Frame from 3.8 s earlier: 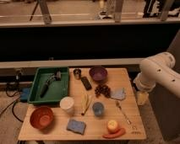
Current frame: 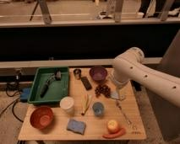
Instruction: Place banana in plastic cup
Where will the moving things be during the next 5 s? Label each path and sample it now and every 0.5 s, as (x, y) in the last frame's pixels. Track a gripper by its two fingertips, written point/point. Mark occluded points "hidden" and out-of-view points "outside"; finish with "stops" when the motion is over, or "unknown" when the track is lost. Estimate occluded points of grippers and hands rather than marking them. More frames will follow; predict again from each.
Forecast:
robot's right gripper: (119, 98)/(106, 80) (115, 96)/(101, 79) (112, 94)/(98, 79) (108, 93)/(94, 79) (105, 94)/(90, 80) (103, 96)/(87, 82) (99, 96)/(87, 85) (94, 93)/(91, 91) (97, 95)/(96, 94) (97, 97)/(92, 93) (98, 98)/(81, 91)

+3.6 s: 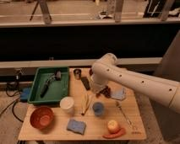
yellow banana: (86, 104) (86, 104) (86, 104) (86, 104) (86, 104) (86, 104) (87, 104) (88, 104) (89, 103) (91, 103) (92, 103)
robot's right gripper: (93, 93)/(91, 91) (96, 95)/(95, 94) (97, 97)/(90, 92) (98, 97)/(80, 91) (97, 96)/(79, 91) (96, 96)/(78, 94) (96, 99)/(78, 97) (95, 101)/(77, 100) (94, 102)/(77, 101) (91, 103)/(79, 102) (87, 102)/(84, 102)

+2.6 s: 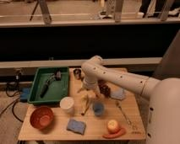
yellow banana: (86, 104) (87, 104) (88, 104) (90, 103) (91, 103) (92, 103) (93, 103) (94, 103) (96, 102) (97, 102) (98, 102)
robot's right gripper: (96, 97)/(78, 94) (96, 99)/(78, 97) (95, 101)/(77, 100) (94, 102)/(76, 101) (90, 103)/(80, 102) (87, 101)/(84, 101) (92, 97)/(89, 97) (95, 98)/(92, 97) (98, 99)/(95, 98) (102, 99)/(99, 98) (99, 97)/(96, 97)

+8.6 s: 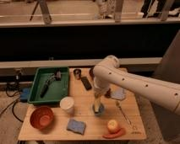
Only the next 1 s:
yellow banana: (97, 102) (99, 105) (99, 107)
robot's right gripper: (98, 97)/(95, 97) (99, 100)/(96, 100) (101, 103)/(96, 103)

